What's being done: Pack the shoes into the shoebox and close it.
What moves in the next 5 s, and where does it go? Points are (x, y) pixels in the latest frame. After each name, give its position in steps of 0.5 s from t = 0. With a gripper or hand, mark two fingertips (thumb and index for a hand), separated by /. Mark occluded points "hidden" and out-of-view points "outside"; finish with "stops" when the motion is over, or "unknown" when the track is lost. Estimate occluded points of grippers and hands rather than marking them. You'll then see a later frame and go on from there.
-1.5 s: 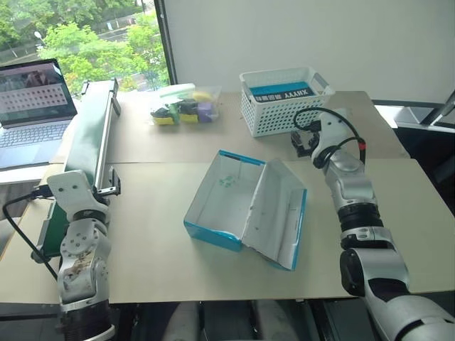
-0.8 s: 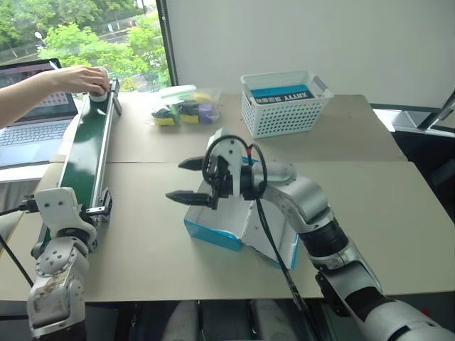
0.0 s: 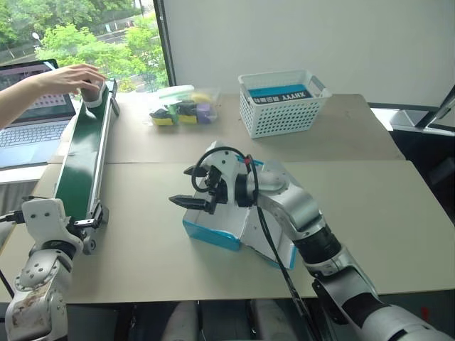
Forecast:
grey-brown sneaker with white sole: (93, 91) (89, 106) (85, 122) (79, 140) (74, 163) (69, 182) (67, 177) (66, 172) (139, 148) (178, 133) (159, 145)
left gripper: (50, 202)/(99, 202) (45, 201)/(95, 201) (41, 199)/(92, 201) (38, 201)/(89, 205) (36, 209)/(89, 214) (33, 209)/(82, 214) (41, 199)/(81, 201) (48, 189)/(79, 189) (124, 171)/(150, 169) (164, 159)/(188, 157) (144, 165)/(169, 165)
right gripper: (169, 198)/(183, 172) (169, 200)/(184, 174) (170, 202)/(185, 176) (173, 202)/(188, 176) (174, 203)/(189, 178) (175, 202)/(190, 176) (176, 194)/(193, 171) (177, 187)/(196, 166) (184, 164)/(197, 156) (189, 145)/(197, 147) (183, 142)/(192, 143)

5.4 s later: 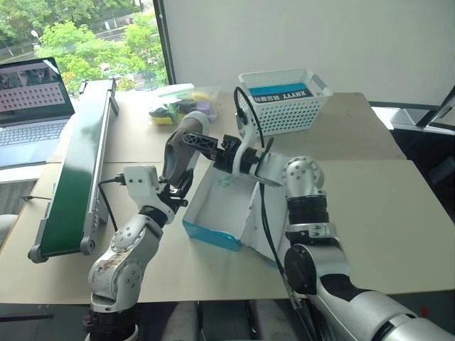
grey-brown sneaker with white sole: (184, 149) (189, 146) (208, 156) (228, 166) (247, 184) (241, 195) (232, 197) (238, 198) stops
grey-brown sneaker with white sole: hidden hidden hidden hidden hidden hidden hidden (92, 75) (90, 93) (87, 108) (83, 126)
blue shoebox with hinged lid: (243, 208) (243, 208) (243, 208) (244, 208) (253, 207) (256, 206) (250, 207) stops
left gripper: (169, 169)/(192, 169) (172, 168)/(196, 168) (173, 173)/(198, 179) (175, 179)/(199, 190) (179, 180)/(204, 191) (174, 177)/(200, 188) (159, 173)/(186, 181) (52, 185)/(95, 183) (41, 200)/(88, 201) (45, 200)/(92, 203) (45, 199)/(91, 200)
right gripper: (182, 139)/(193, 141) (186, 136)/(196, 141) (208, 148)/(215, 150) (229, 160)/(235, 159) (248, 176)/(254, 171) (242, 177)/(250, 173) (238, 146)/(250, 145) (178, 163)/(200, 142) (177, 200)/(192, 173) stops
human hand: outside outside outside outside outside outside outside (100, 91)/(106, 83) (18, 151)/(14, 141) outside outside

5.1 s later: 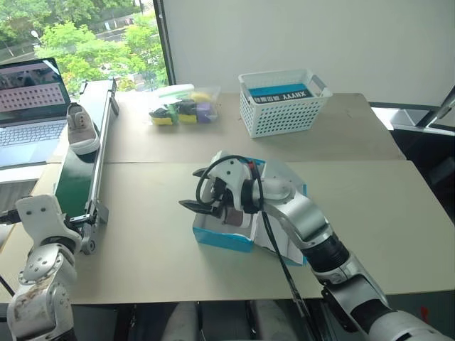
grey-brown sneaker with white sole: (82, 130) (77, 151) (73, 170) (72, 178) (72, 186) (85, 142) (212, 143) (209, 143) (223, 149) (240, 170) (224, 200)
left gripper: (45, 199)/(91, 200) (47, 199)/(91, 200) (51, 200)/(93, 201) (51, 202)/(87, 202) (52, 204)/(81, 202) (67, 173)/(94, 166) (179, 167)/(197, 160) (178, 167)/(196, 161) (177, 184)/(199, 187) (176, 200)/(200, 213) (181, 203)/(203, 220)
right gripper: (178, 202)/(193, 174) (177, 202)/(191, 174) (177, 202)/(192, 174) (177, 200)/(192, 172) (178, 198)/(193, 170) (179, 178)/(199, 161) (201, 126)/(212, 133) (205, 126)/(213, 134) (218, 134)/(224, 136) (232, 156)/(238, 152) (214, 190)/(218, 180)

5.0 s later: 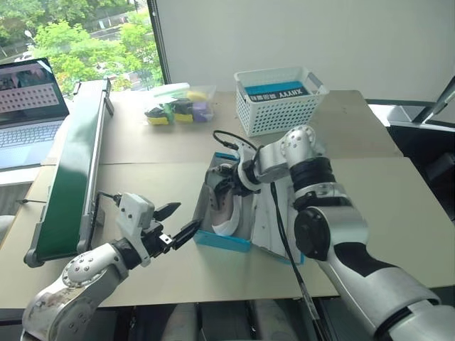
grey-brown sneaker with white sole: (235, 197) (240, 192) (235, 187) (236, 186) (238, 186) (240, 186) (243, 186) (242, 186) (246, 185) stops
grey-brown sneaker with white sole: (224, 200) (223, 195) (220, 190) (221, 189) (223, 189) (225, 188) stops
blue shoebox with hinged lid: (250, 207) (254, 202) (251, 196) (252, 195) (253, 195) (255, 196) (257, 197) (256, 197) (259, 192) (262, 190) (262, 188)
left gripper: (181, 203)/(203, 220) (179, 203)/(202, 220) (180, 200)/(203, 217) (180, 200)/(203, 216) (179, 201)/(202, 218) (178, 204)/(202, 220) (180, 205)/(202, 223) (177, 205)/(194, 228) (171, 198)/(185, 222) (176, 198)/(190, 222) (180, 198)/(193, 222)
right gripper: (214, 190)/(218, 180) (210, 186)/(217, 178) (212, 148)/(225, 146) (216, 152)/(220, 152) (217, 173)/(220, 166) (229, 185)/(233, 178) (262, 211)/(267, 205) (274, 247)/(280, 242) (290, 245)/(294, 237) (309, 222)/(313, 218) (306, 198)/(311, 196)

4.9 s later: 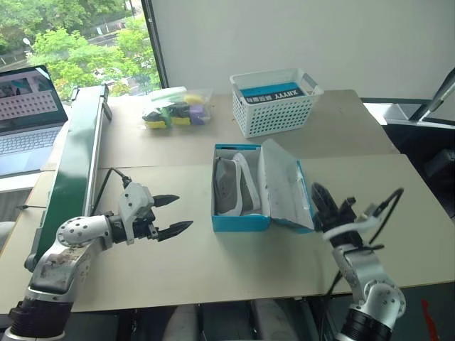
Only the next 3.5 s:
grey-brown sneaker with white sole: (247, 183) (249, 183) (255, 183) (255, 185) (235, 187) hidden hidden hidden
grey-brown sneaker with white sole: (227, 187) (231, 186) (236, 187) (237, 188) (217, 190) hidden hidden hidden
blue shoebox with hinged lid: (262, 188) (264, 188) (268, 188) (271, 189) (257, 188) (242, 186) (235, 186) (237, 188)
left gripper: (180, 198)/(193, 222) (179, 201)/(193, 224) (178, 202)/(193, 226) (181, 198)/(195, 222) (182, 199)/(196, 223) (177, 201)/(192, 225) (173, 201)/(190, 223) (168, 202)/(188, 222)
right gripper: (313, 186)/(318, 184) (279, 248)/(286, 243) (273, 233)/(277, 222) (291, 231)/(296, 224) (289, 222)/(294, 218) (278, 169)/(283, 165) (241, 160)/(243, 154) (211, 183)/(205, 170)

